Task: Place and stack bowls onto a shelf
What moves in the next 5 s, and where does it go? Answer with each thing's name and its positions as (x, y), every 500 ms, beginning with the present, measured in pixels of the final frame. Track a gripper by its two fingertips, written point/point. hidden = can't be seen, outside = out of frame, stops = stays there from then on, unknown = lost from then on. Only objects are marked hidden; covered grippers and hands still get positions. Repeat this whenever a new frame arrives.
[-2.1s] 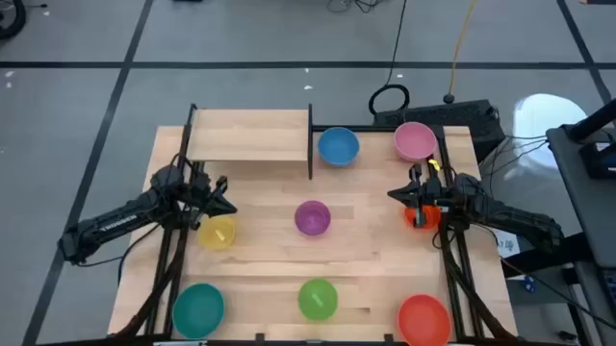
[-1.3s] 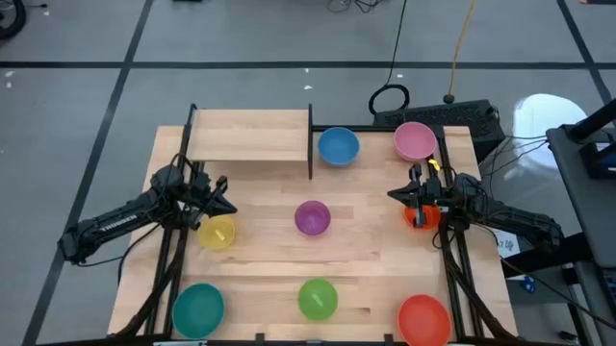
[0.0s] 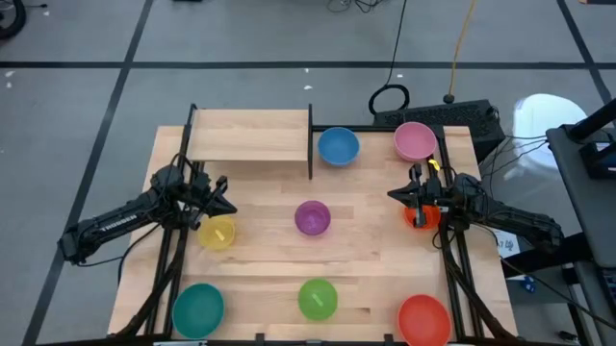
robot's left gripper: (237, 212)/(236, 213) (238, 209)/(237, 210) (241, 199)/(241, 201) (242, 198)/(240, 201) (230, 182)/(226, 190) (232, 173)/(231, 179) (243, 179)/(242, 187) (229, 227)/(227, 234) (212, 255)/(209, 263) (210, 277)/(207, 285) (210, 278)/(208, 286)
robot's right gripper: (386, 195)/(386, 195) (386, 195)/(386, 195) (386, 195)/(386, 195) (388, 193)/(388, 193) (390, 191)/(390, 191) (390, 192)/(390, 192) (399, 192)/(399, 192) stops

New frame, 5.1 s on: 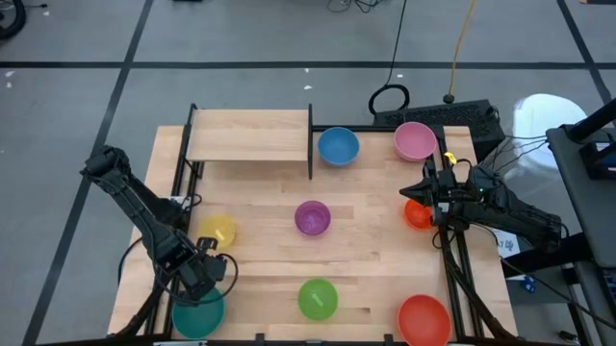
yellow bowl: (217, 232) (217, 232) (217, 232) (218, 232) (217, 227) (215, 223) hidden hidden (208, 123) (207, 125) (209, 129)
robot's left gripper: (211, 274)/(209, 282) (212, 252)/(211, 259) (215, 249)/(214, 256) (212, 246)/(212, 253) (208, 251)/(208, 251) (228, 216)/(228, 216) (217, 141)/(217, 141) (220, 133)/(220, 134) (216, 137)/(217, 137) (218, 140)/(218, 140) (220, 141)/(222, 144)

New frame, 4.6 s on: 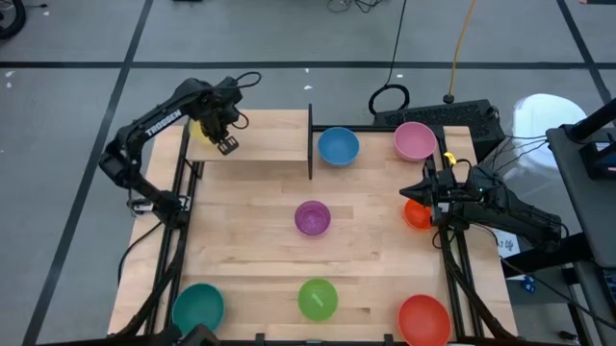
robot's left gripper: (219, 141)/(220, 142) (219, 140)/(221, 143) (214, 133)/(217, 136) (210, 136)/(213, 139) (203, 142)/(206, 145) stops
robot's right gripper: (400, 192)/(400, 192) (401, 190)/(401, 190) (403, 185)/(403, 185) (399, 165)/(400, 163) (405, 154)/(409, 149) (417, 160)/(421, 154) (410, 163)/(414, 158) (401, 156)/(405, 153) (398, 156)/(402, 153) (404, 150)/(408, 146) (402, 148)/(404, 145)

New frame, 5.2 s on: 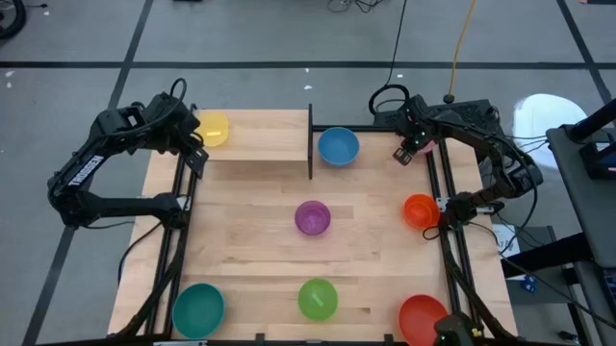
pink bowl: (417, 136) (404, 126) (391, 116) (374, 109) (337, 114) (301, 119) (292, 121) (295, 121) (292, 121) (281, 125) (280, 127)
robot's right gripper: (405, 147)/(405, 147) (403, 154)/(403, 154) (396, 147)/(396, 147) (364, 120)/(364, 120) (315, 116)/(315, 116) (289, 137)/(289, 137) (293, 139)/(293, 139) (297, 144)/(297, 144) (292, 141)/(292, 140) (291, 142)/(291, 139) (286, 133)/(287, 128)

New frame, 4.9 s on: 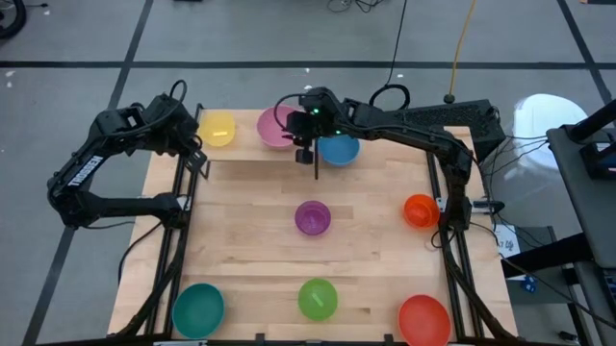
blue bowl: (339, 146) (339, 146) (339, 146) (339, 146) (339, 146) (339, 146) (339, 146) (339, 146) (337, 146) (339, 140) (348, 127)
robot's left gripper: (198, 145)/(201, 148) (193, 146)/(196, 149) (189, 147)/(192, 149) stops
robot's right gripper: (283, 135)/(283, 130) (319, 128)/(319, 128) (324, 138)/(324, 138) (320, 142)/(320, 142) (311, 144)/(311, 144) (339, 149)/(339, 149) (340, 152)/(341, 146) (338, 161)/(339, 158) (339, 166)/(339, 162) stops

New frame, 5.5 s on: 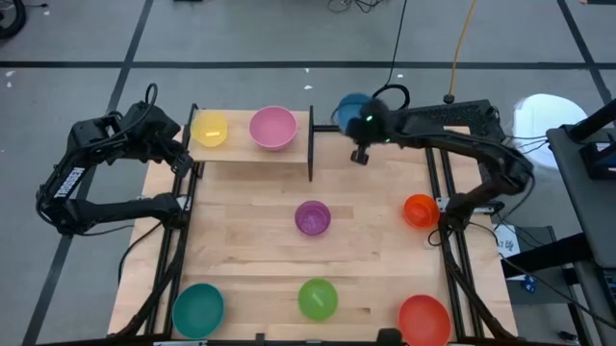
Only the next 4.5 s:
blue bowl: (357, 114) (325, 90) (295, 77) (273, 111) (275, 115) (277, 118) stops
robot's left gripper: (186, 150)/(189, 153) (186, 150)/(189, 153) (186, 150)/(189, 153) (186, 150)/(189, 153) (186, 150)/(189, 153) (186, 150)/(189, 153) (186, 150)/(189, 153) (186, 150)/(189, 153) (186, 150)/(189, 153) (193, 161)/(195, 163)
robot's right gripper: (348, 133)/(348, 133) (331, 90)/(331, 90) (285, 110)/(285, 110) (273, 137)/(273, 137) (275, 137)/(275, 137) (272, 136)/(272, 131) (264, 134)/(264, 127) (268, 131)/(268, 131) (270, 126)/(270, 126) (283, 116)/(283, 116)

